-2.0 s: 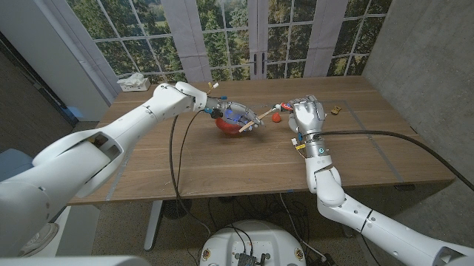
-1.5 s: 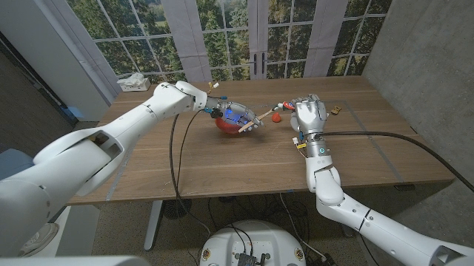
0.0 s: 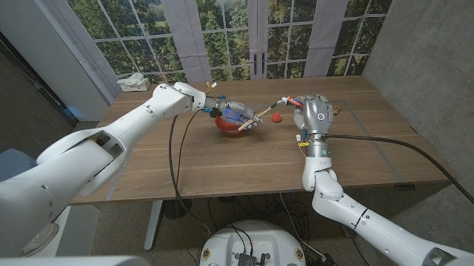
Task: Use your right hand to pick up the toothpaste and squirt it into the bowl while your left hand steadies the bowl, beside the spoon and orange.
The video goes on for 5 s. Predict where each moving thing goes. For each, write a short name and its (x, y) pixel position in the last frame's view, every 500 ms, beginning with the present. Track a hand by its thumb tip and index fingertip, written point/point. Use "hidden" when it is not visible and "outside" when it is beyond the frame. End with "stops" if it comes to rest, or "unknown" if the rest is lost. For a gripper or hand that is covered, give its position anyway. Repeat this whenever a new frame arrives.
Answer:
wooden toothbrush: (258, 117) (257, 116) (257, 116) (256, 115) (254, 112) (251, 110) (247, 109) (243, 108) (240, 107) (236, 106) (233, 107)
red and teal toothpaste tube: (303, 108) (303, 107) (303, 106) (302, 108) (301, 110) (302, 111) (303, 112) (304, 113) (305, 119) (306, 124) (306, 129)
left robot hand: (258, 120)/(262, 121) (258, 119)/(262, 121) (258, 119)/(261, 120) (257, 118)/(261, 119) (255, 115)/(260, 116) (252, 113)/(256, 114) (249, 112)/(253, 112) (245, 111)/(249, 111) (242, 110)/(246, 110) (239, 110)/(243, 109) (236, 111)/(239, 110)
right robot hand: (298, 108)/(297, 99) (299, 107)/(299, 97) (299, 106)/(302, 96) (299, 106)/(303, 96) (300, 106)/(305, 97) (301, 107)/(307, 98) (303, 108)/(309, 99) (305, 110)/(311, 101) (305, 114)/(312, 106) (306, 119)/(313, 111) (306, 124)/(313, 116)

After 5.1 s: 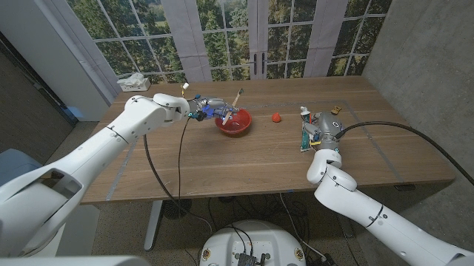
wooden toothbrush: (233, 107) (231, 107) (230, 108) (228, 110) (226, 110) (225, 109) (225, 109) (224, 111) stops
red and teal toothpaste tube: (307, 130) (308, 136) (307, 138) (305, 139) (301, 142) stops
left robot hand: (235, 111)/(238, 110) (233, 112)/(236, 111) (232, 112)/(235, 112) (231, 113)/(233, 113) (228, 114)/(231, 113) (227, 112)/(229, 113) (226, 112)/(228, 114) (226, 113)/(227, 116) stops
right robot hand: (306, 125)/(313, 117) (306, 129)/(313, 122) (304, 132)/(311, 124) (302, 134)/(309, 126) (297, 132)/(308, 125) (296, 130)/(308, 124) stops

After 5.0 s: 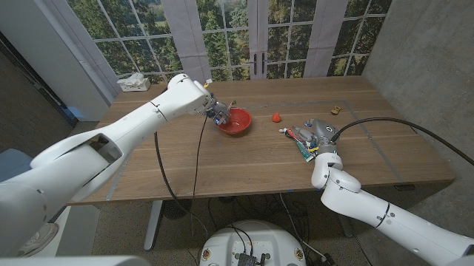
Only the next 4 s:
left robot hand: (228, 116)/(229, 115) (230, 116)/(232, 112) (231, 117)/(235, 109) (228, 110)/(234, 104) (227, 101)/(234, 98) (226, 94)/(234, 92) (223, 92)/(230, 89) (220, 89)/(225, 86) (216, 94)/(221, 85)
right robot hand: (294, 129)/(305, 123) (294, 127)/(304, 123) (295, 126)/(304, 123) (294, 125)/(304, 121) (292, 122)/(302, 117) (292, 118)/(300, 112) (295, 115)/(296, 109) (298, 111)/(293, 106) (301, 112)/(299, 101)

